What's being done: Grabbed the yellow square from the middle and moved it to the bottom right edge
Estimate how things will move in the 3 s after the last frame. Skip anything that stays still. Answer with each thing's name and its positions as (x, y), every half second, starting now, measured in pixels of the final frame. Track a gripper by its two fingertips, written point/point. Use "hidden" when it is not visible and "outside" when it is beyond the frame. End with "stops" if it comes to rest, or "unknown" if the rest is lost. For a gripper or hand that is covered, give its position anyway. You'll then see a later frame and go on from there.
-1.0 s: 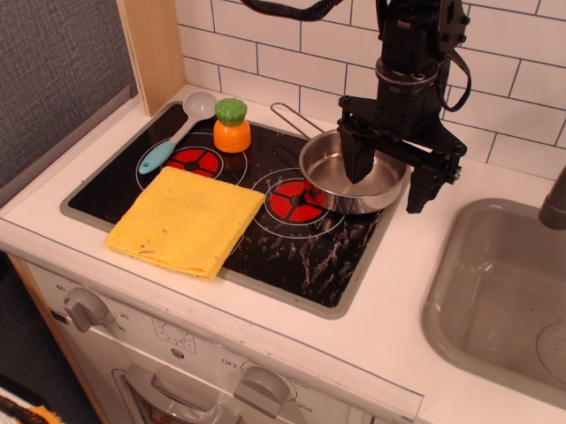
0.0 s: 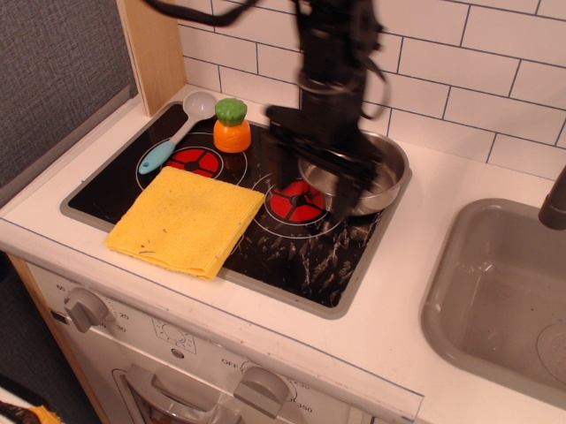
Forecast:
yellow square cloth: (185, 222) (185, 222) (185, 222) (189, 220) (226, 222) (286, 261) (317, 289)
black robot gripper: (282, 188)/(338, 220) (203, 201)/(258, 227) (158, 217)/(213, 238) (167, 219)/(220, 238) (206, 219)/(260, 239) (263, 253)/(324, 277) (294, 276)/(360, 300)

